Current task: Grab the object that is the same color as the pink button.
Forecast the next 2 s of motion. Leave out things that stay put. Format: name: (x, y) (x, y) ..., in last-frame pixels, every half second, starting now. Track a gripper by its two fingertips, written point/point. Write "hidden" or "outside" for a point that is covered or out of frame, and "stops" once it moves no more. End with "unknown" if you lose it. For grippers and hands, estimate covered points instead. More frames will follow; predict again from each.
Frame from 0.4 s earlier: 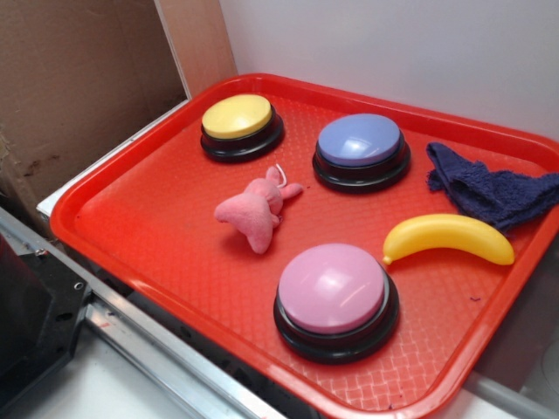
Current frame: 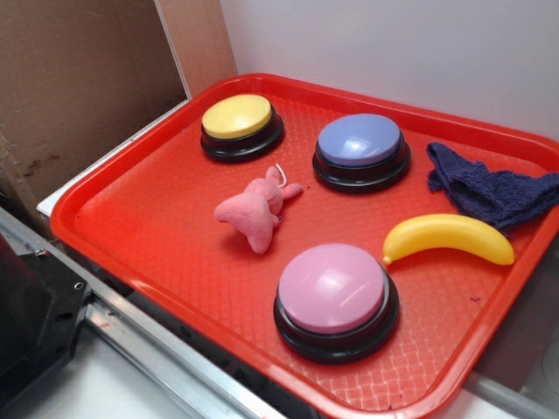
robot's right gripper: outside (59, 64)/(125, 70) (158, 143)/(226, 145) (219, 209)/(283, 218) (225, 218)/(276, 224)

